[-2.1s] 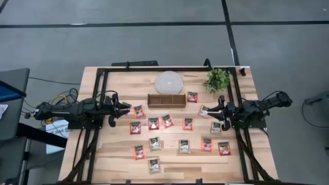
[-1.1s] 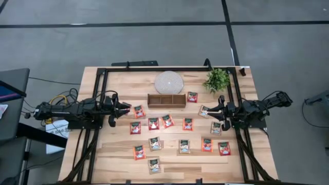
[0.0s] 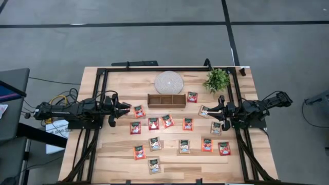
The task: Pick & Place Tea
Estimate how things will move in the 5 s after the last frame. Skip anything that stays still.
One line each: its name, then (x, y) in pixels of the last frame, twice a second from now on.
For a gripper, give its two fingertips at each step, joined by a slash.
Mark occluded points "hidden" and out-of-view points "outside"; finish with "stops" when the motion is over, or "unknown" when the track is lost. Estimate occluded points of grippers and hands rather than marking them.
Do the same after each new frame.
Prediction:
robot's right gripper: (207, 114)/(207, 111) (207, 114)/(207, 111) (207, 113)/(207, 111) (215, 103)/(214, 101) (198, 88)/(200, 86) (190, 91)/(191, 89) (194, 90)/(195, 89) (192, 93)/(193, 91) stops

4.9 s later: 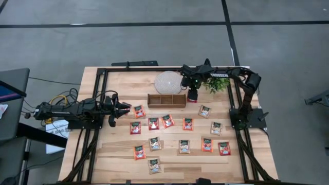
robot's right gripper: (191, 94)/(192, 89) (193, 96)/(193, 92) (193, 93)/(194, 92) (194, 88)/(194, 88) (181, 90)/(181, 90) (182, 96)/(182, 96) (178, 95)/(178, 95) (179, 95)/(179, 95) (178, 95)/(178, 95) (178, 94)/(178, 93) (179, 93)/(179, 91)

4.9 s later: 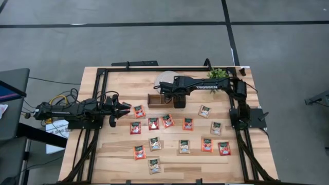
robot's right gripper: (178, 94)/(178, 91) (179, 90)/(179, 87) (179, 107)/(178, 105) (178, 113)/(177, 111) (177, 110)/(176, 108) (178, 112)/(177, 110) (178, 110)/(177, 108) (178, 104)/(178, 102) stops

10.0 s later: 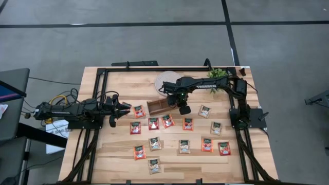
robot's right gripper: (180, 106)/(179, 105) (180, 106)/(179, 105) (180, 106)/(180, 105) (180, 107)/(180, 106) (180, 107)/(180, 106) (180, 107)/(180, 106) (180, 106)/(180, 106) (179, 102)/(179, 102) (178, 96)/(178, 96) stops

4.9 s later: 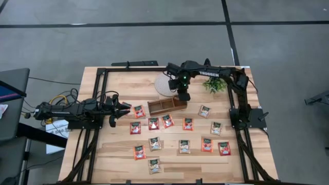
robot's right gripper: (179, 96)/(179, 96) (182, 101)/(182, 101) (180, 100)/(180, 100) (180, 98)/(180, 98) (180, 97)/(180, 97) (181, 102)/(181, 102) (181, 103)/(181, 103) (181, 99)/(181, 98) (180, 95)/(180, 94) (179, 91)/(179, 89) (178, 86)/(178, 83)

